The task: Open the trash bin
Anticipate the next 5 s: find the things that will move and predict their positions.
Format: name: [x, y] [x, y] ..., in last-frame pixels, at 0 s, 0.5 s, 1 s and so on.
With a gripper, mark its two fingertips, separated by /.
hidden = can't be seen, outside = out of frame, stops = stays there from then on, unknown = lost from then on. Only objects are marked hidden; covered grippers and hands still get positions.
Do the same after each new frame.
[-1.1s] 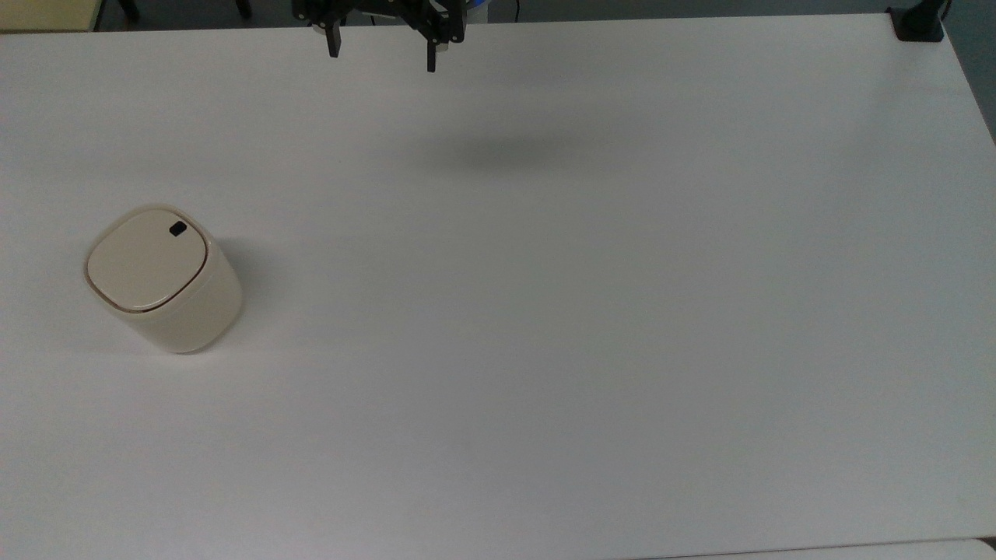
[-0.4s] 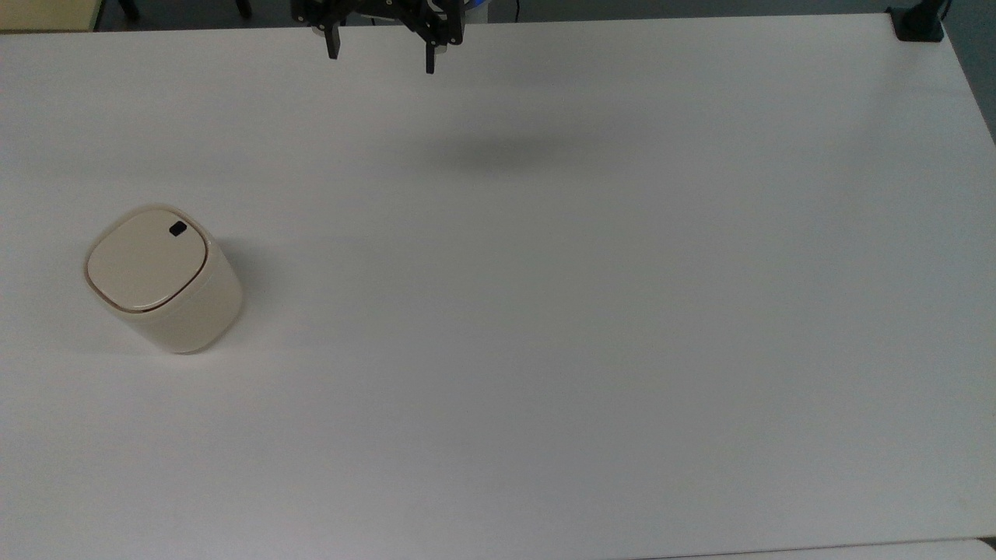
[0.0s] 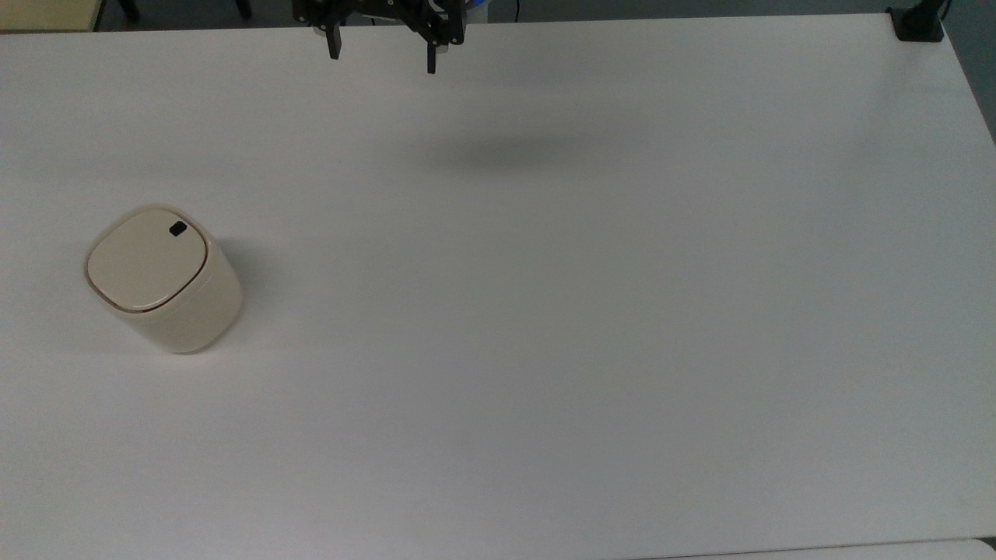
cream trash bin lid: [146, 260] [146, 260] [146, 260] [146, 260] [146, 260] [146, 260] [146, 260] [145, 259] [120, 262] [95, 266] [95, 266]
gripper: [339, 54]/[427, 66] [360, 67]/[410, 70] [388, 73]/[389, 73] [336, 94]/[337, 94] [230, 167]/[231, 167] [188, 212]/[189, 212] [176, 230]/[177, 230] [175, 237]/[175, 237] [222, 203]/[223, 204] [372, 122]/[375, 122] [369, 91]/[401, 93]

